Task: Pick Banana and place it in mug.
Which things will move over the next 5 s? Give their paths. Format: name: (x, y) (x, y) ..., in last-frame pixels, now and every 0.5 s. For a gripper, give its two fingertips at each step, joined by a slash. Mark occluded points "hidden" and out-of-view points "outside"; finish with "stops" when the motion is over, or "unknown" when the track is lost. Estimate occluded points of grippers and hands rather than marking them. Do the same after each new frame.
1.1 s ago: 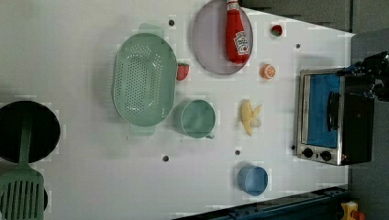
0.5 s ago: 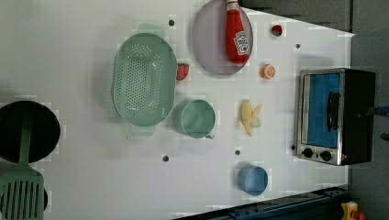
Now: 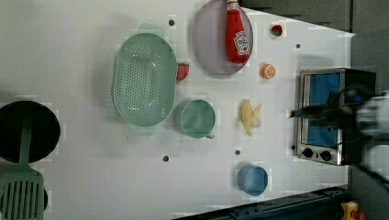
peeled toy banana: (250, 117) (250, 117) (250, 117) (251, 117) (265, 115) (307, 115) (298, 117) (242, 135) (214, 130) (204, 126) (192, 117)
black robot gripper: (289, 114)/(294, 129) (250, 133)/(255, 135) (236, 127)/(245, 130) (243, 119)/(248, 122) (257, 118)/(261, 120) (298, 120)/(302, 122) (288, 121)/(292, 123) (232, 139)/(236, 141) (206, 134)/(210, 136) (195, 132)/(201, 134) (205, 125)/(217, 128)

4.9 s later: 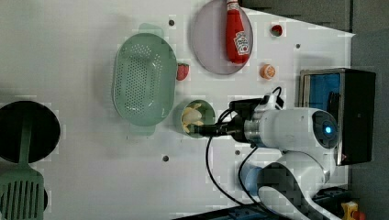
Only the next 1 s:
black robot gripper: (187, 128)/(198, 130) (261, 116)/(275, 120) (334, 105)/(351, 110)

